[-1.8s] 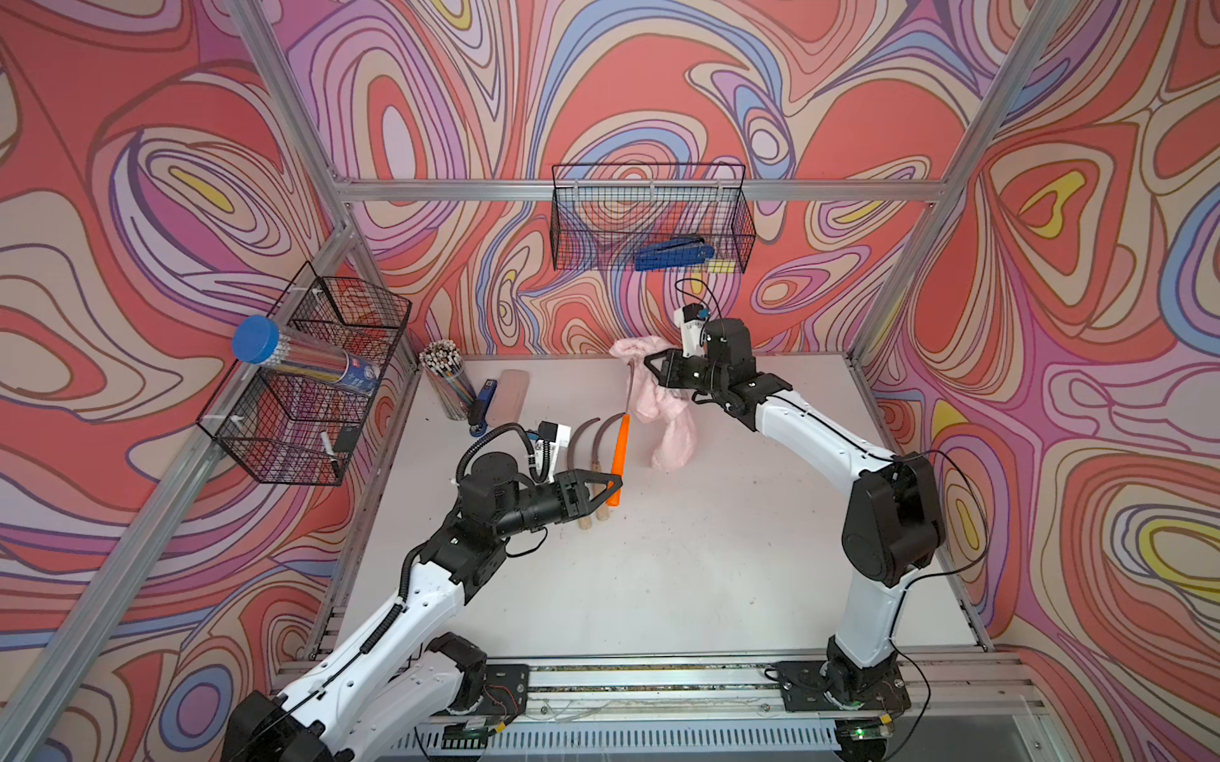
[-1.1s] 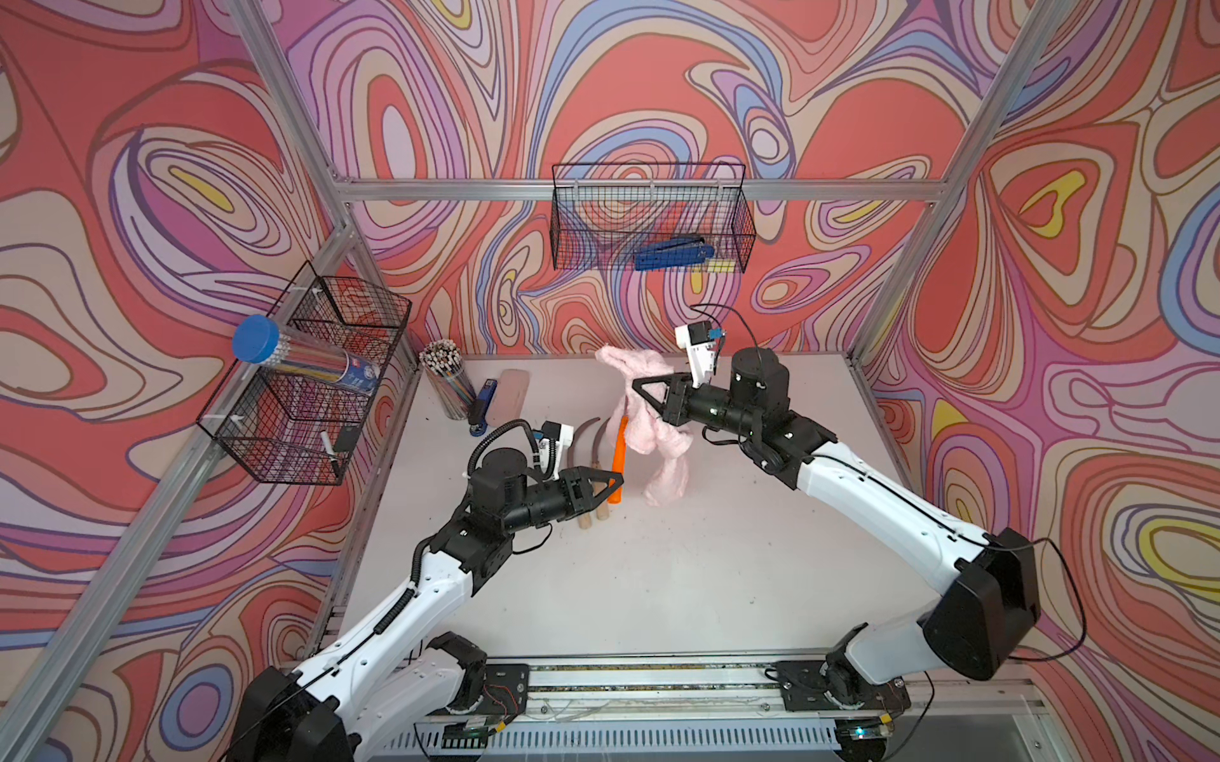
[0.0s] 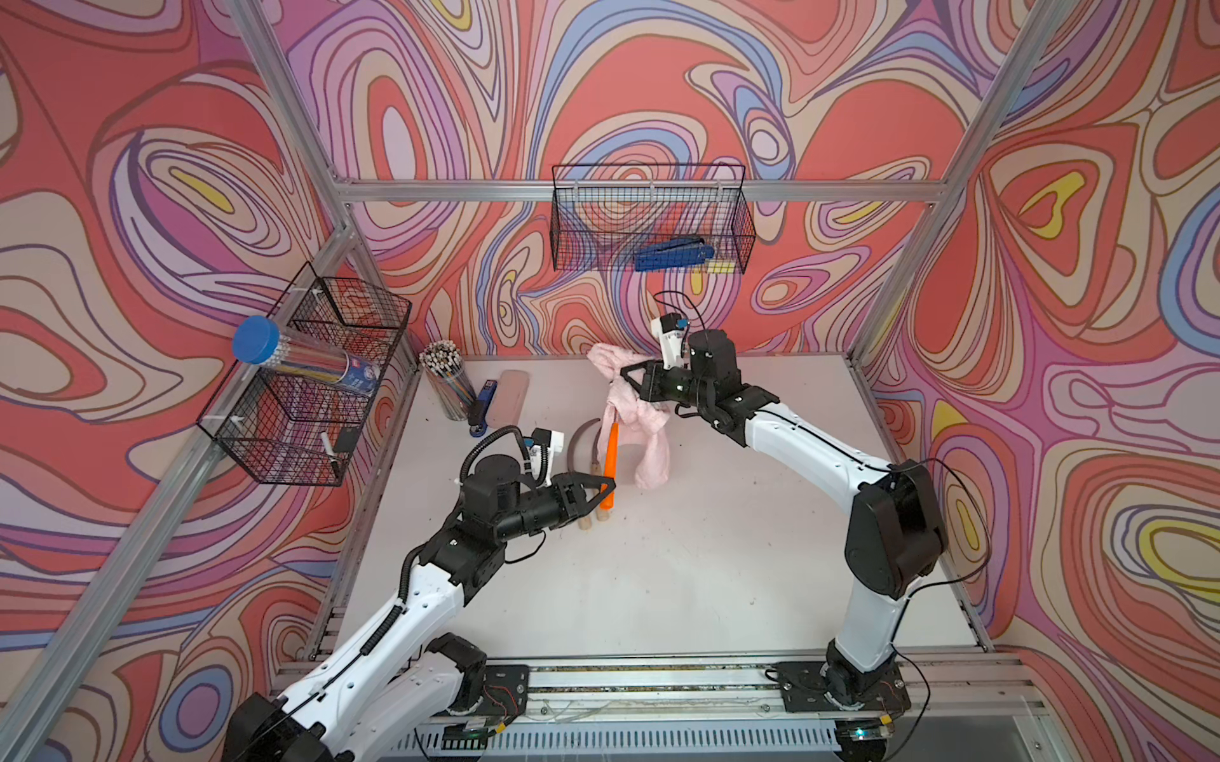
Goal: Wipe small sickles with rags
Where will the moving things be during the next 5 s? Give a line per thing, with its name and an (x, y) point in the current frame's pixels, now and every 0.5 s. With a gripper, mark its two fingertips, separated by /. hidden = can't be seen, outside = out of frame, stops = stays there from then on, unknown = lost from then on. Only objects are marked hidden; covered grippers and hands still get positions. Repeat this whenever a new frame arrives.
pink rag: (635, 415) (682, 424) (728, 433) (771, 456) (802, 492) (806, 538) (797, 535) stops
orange-handled sickle: (612, 448) (601, 444) (589, 441) (627, 445) (677, 451) (719, 454) stops
robot's left gripper: (608, 488)/(614, 484) (577, 485)/(586, 482) (573, 485)/(583, 482) (594, 491)/(606, 488) (674, 485)/(687, 485) (712, 484)/(725, 485) (716, 492)/(729, 494) (715, 488)/(745, 493) (654, 468)/(688, 474) (592, 492)/(623, 494) (597, 496)/(625, 496)
robot's right gripper: (623, 371)/(627, 371) (649, 389)/(653, 389) (715, 398)/(719, 398) (767, 405)/(771, 407) (837, 447)/(842, 451) (829, 484)/(835, 488) (814, 483)/(820, 486) (813, 483)/(818, 487) stops

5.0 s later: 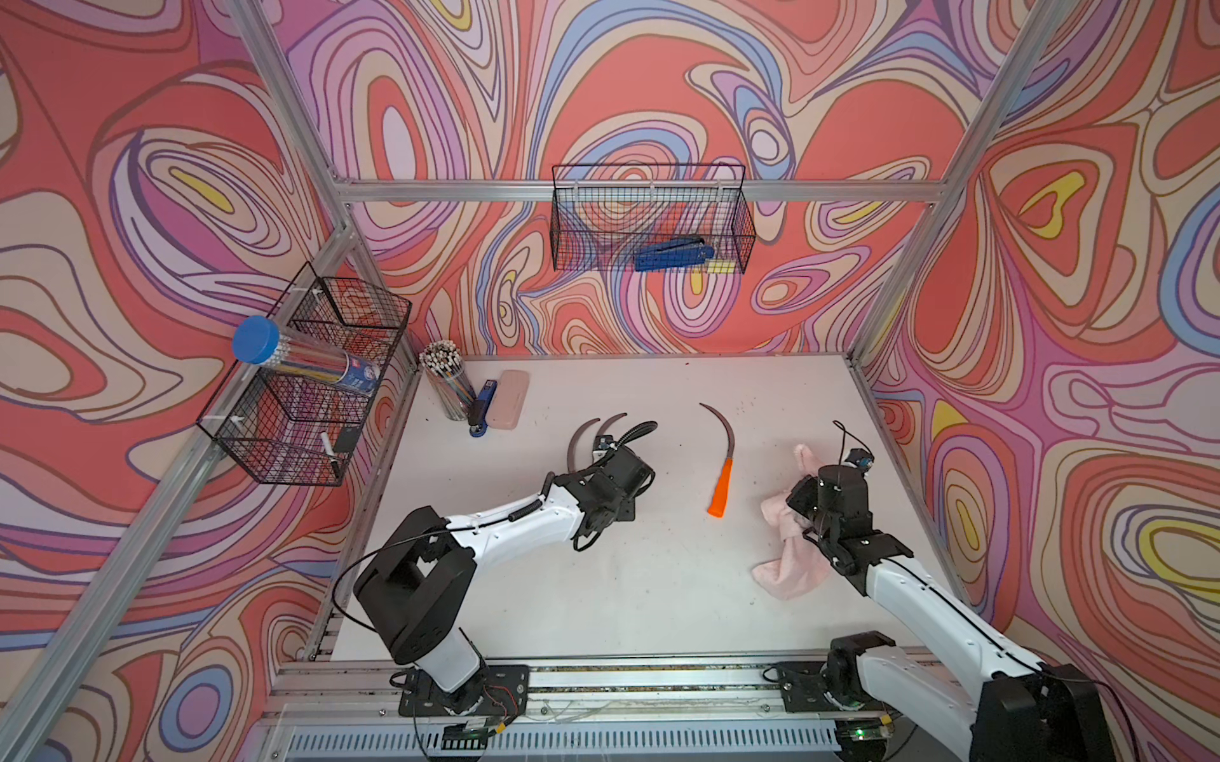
pink rag: (791, 528) (791, 528) (791, 528) (791, 528) (791, 528) (791, 528) (793, 516) (755, 502) (698, 493) (684, 458) (681, 417)
wooden-handled sickle: (602, 465) (602, 465) (602, 465) (604, 465) (608, 465) (612, 465) (631, 423) (642, 428) (637, 430) hidden hidden
robot's left gripper: (597, 496)/(625, 496) (593, 509)/(617, 507) (596, 510)/(616, 509) (593, 509)/(608, 507) (596, 505)/(607, 504) (599, 504)/(610, 503) (610, 482)/(621, 482) (625, 490)/(636, 492) (600, 488)/(612, 490) (600, 483)/(611, 487) (614, 488)/(625, 493)
robot's right gripper: (805, 481)/(810, 484) (804, 480)/(809, 484) (804, 481)/(809, 484) (803, 481)/(808, 484) (802, 481)/(808, 484) (802, 481)/(808, 484) (805, 470)/(810, 474) (771, 452)/(775, 453) (662, 454)/(667, 453) (709, 389)/(715, 389) (656, 377)/(661, 376)

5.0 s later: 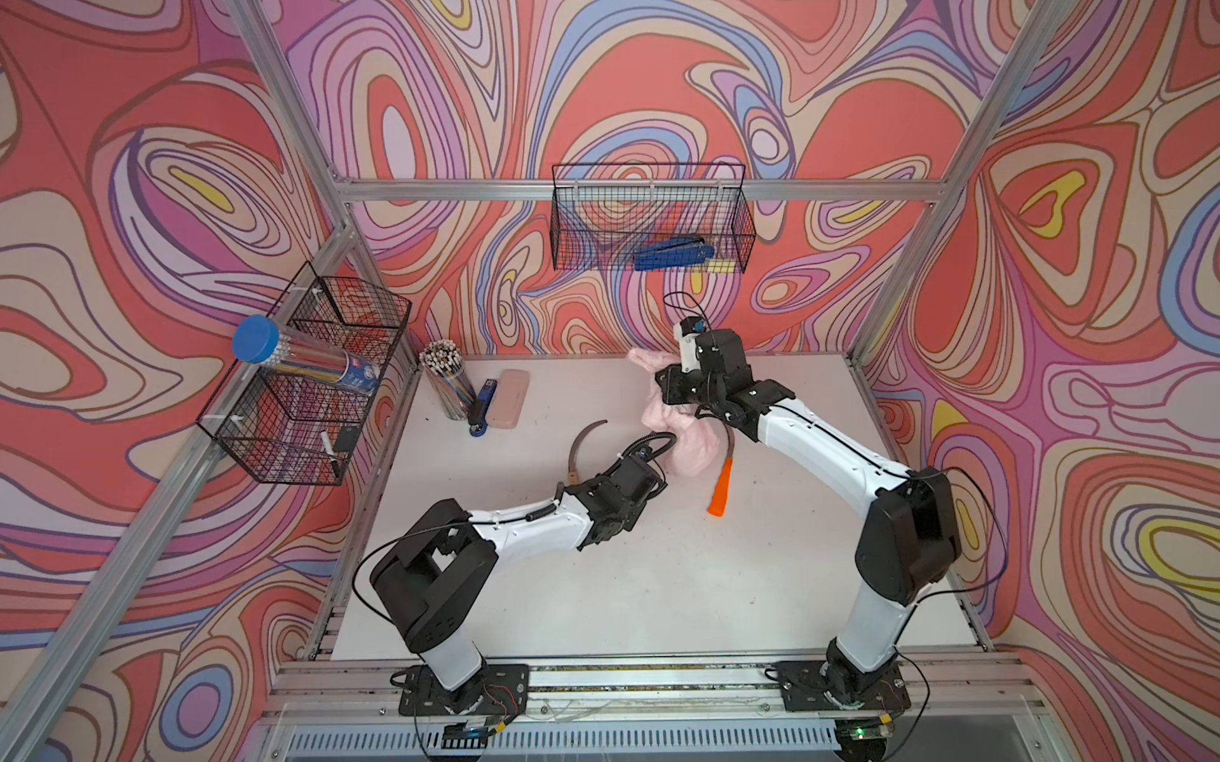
pink rag: (681, 417) (653, 451) (646, 468) (657, 465) (640, 483) (647, 495) (664, 492) (685, 469) (647, 470) (627, 486) (632, 485)
robot's left gripper: (614, 488)/(625, 493) (613, 487)/(624, 493) (609, 495)/(619, 501) (605, 481)/(616, 485) (597, 492)/(608, 497) (597, 495)/(609, 498) (596, 506)/(608, 508) (598, 508)/(610, 511) stops
robot's right gripper: (656, 377)/(661, 376) (616, 432)/(619, 432) (611, 442)/(614, 442) (633, 426)/(638, 426) (610, 461)/(614, 461) (616, 468)/(621, 468) (655, 470)/(660, 470) (684, 433)/(689, 433) (618, 434)/(622, 434) (600, 467)/(604, 466) (607, 458)/(611, 458)

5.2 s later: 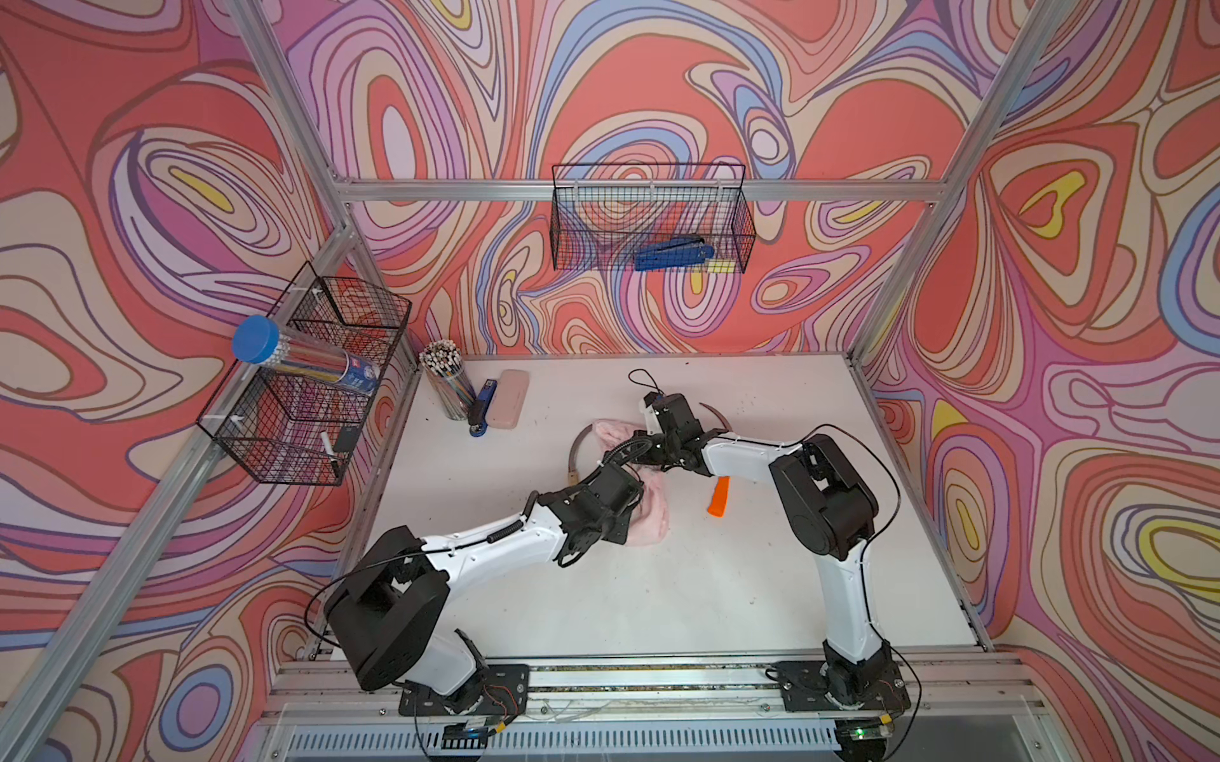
pink rag: (635, 482) (649, 466) (648, 465) (625, 484) (633, 475) (650, 464) (651, 466) (653, 465) stops
robot's right gripper: (625, 449)/(629, 449) (655, 436)/(659, 437) (658, 435)/(662, 435) (592, 463)/(596, 462) (616, 451)/(620, 451) (656, 432)/(661, 432) (627, 445)/(632, 444) (602, 459)/(606, 458) (653, 437)/(657, 438) (680, 432)/(684, 433) (715, 409)/(720, 410)

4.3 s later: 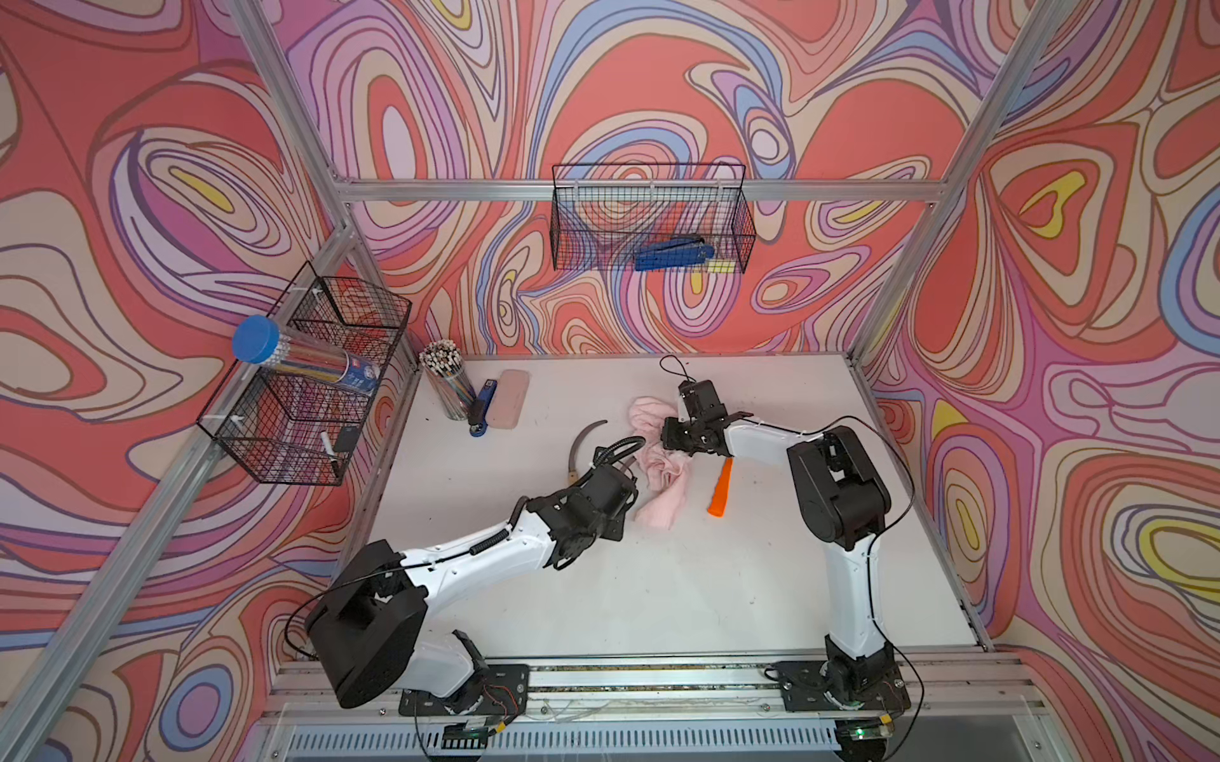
pink rag: (658, 463) (659, 460) (660, 457) (661, 453) (648, 476) (648, 476) (661, 463) (669, 467) (682, 475) (694, 483) (681, 506)
wooden-handled sickle: (640, 469) hidden hidden hidden hidden hidden (635, 467) (635, 467) (631, 461) (627, 456) (621, 442)
robot's right gripper: (665, 437)/(669, 437) (701, 415)/(706, 416) (691, 415)/(695, 416) (628, 436)/(632, 436) (611, 466)/(615, 465) (619, 460)/(623, 460) (656, 442)/(661, 443) (663, 440)/(667, 441) (690, 401)/(694, 402) (693, 424)/(698, 424) (690, 459)/(694, 458)

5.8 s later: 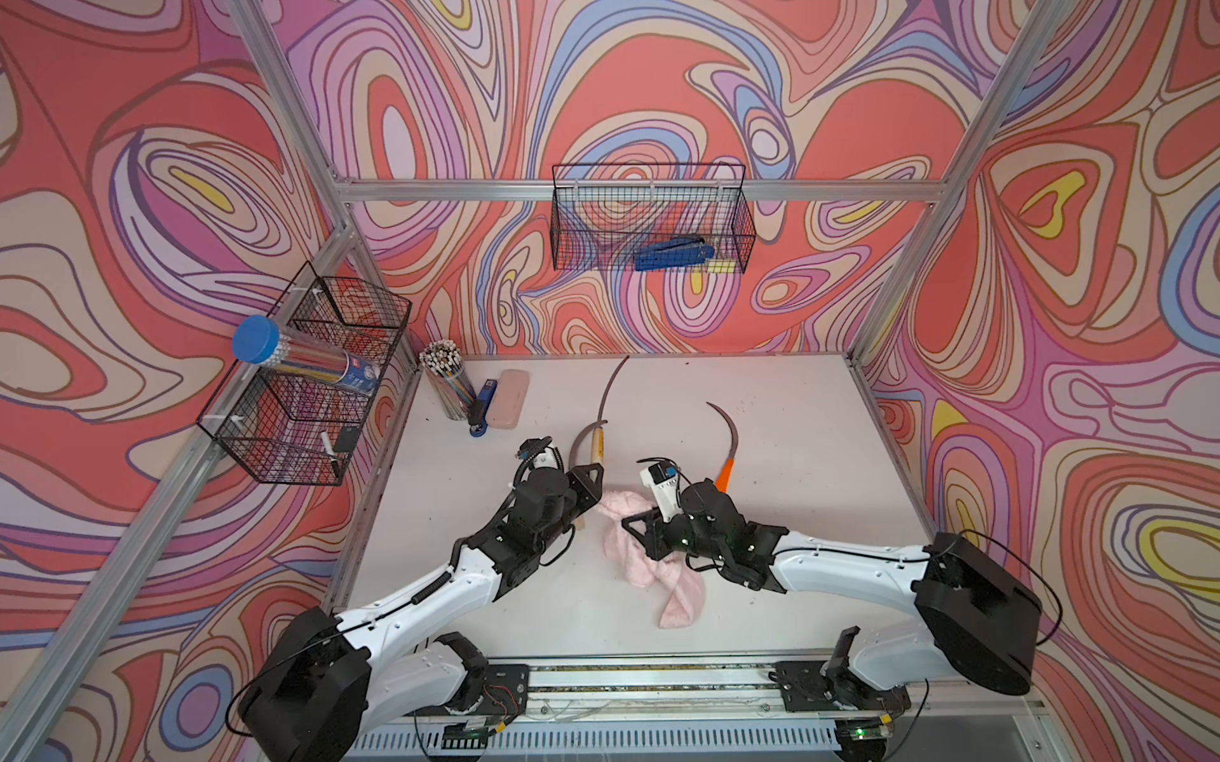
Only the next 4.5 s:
pink rag: (652, 556) (641, 555) (634, 554) (630, 558) (640, 531) (645, 512) (631, 530) (623, 542) (627, 523) (630, 503)
wooden-handled sickle: (604, 419) (607, 420) (606, 423) (602, 427) (613, 441) (619, 447) (604, 438) stops
robot's left gripper: (593, 473)/(601, 467) (597, 470)/(604, 465) (592, 479)/(599, 473) (591, 480)/(598, 475) (596, 493)/(603, 488) (605, 507)/(611, 502) (590, 496)/(597, 490) (580, 481)/(586, 475) (585, 485)/(591, 480) (589, 489)/(596, 484)
robot's right gripper: (623, 522)/(627, 520) (600, 515)/(604, 513) (617, 497)/(622, 496) (589, 521)/(593, 518) (628, 479)/(632, 478) (626, 459)/(630, 459) (604, 500)/(608, 498) (595, 520)/(599, 518) (612, 478)/(616, 477) (605, 453)/(609, 452)

